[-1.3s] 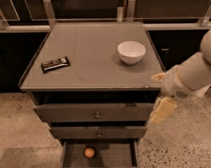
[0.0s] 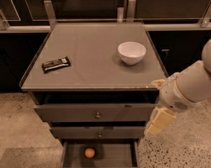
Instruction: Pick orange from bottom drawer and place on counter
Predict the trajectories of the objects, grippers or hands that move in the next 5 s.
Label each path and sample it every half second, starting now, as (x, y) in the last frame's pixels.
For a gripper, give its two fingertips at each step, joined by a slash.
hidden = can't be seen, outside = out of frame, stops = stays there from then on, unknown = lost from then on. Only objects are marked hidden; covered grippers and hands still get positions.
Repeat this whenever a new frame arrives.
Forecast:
robot gripper: (152, 83)/(147, 135) (156, 89)/(148, 146) (146, 100)/(140, 150) (139, 107)/(135, 150) (141, 111)/(135, 154) (146, 121)/(134, 160) (141, 126)/(130, 163) (138, 130)/(127, 166) (139, 136)/(125, 167) (131, 141)/(117, 167) (126, 144)/(113, 167)

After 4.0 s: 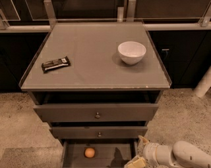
robot gripper: (139, 136)/(125, 167) (131, 141)/(117, 167) (126, 144)/(113, 167) (121, 144)/(109, 167) (117, 145)/(105, 167) (114, 145)/(102, 167) (112, 145)/(99, 167) (107, 143)/(93, 166) (104, 141)/(90, 164) (104, 141)/(88, 163) (101, 139)/(85, 161)

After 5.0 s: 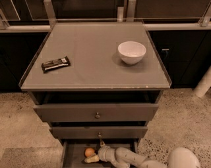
orange: (90, 153) (90, 153) (90, 153) (90, 153) (90, 152) (90, 152) (90, 152) (93, 152) (100, 154) (107, 156) (113, 156)
robot gripper: (101, 139)/(85, 161) (99, 139)/(83, 161) (99, 140)/(83, 162) (98, 141)/(83, 164) (95, 143)/(83, 160) (91, 146)/(85, 156) (91, 145)/(85, 156) (94, 146)/(88, 156) (101, 148)/(96, 159) (108, 149)/(104, 161) (114, 148)/(109, 161)

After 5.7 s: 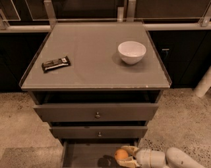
orange: (121, 156) (122, 145) (123, 135) (124, 127) (126, 106) (128, 88) (128, 82) (123, 73) (118, 64) stops
robot gripper: (122, 147)/(117, 162) (122, 136)/(117, 152) (122, 125)/(117, 142) (123, 117)/(118, 134) (125, 96)/(119, 114) (126, 78)/(121, 96) (126, 72)/(120, 91) (121, 64)/(116, 81) (116, 56)/(112, 71) stops

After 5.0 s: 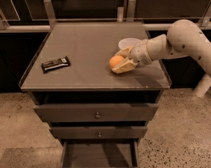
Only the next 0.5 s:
robot gripper: (115, 54)/(112, 70) (121, 46)/(115, 77)

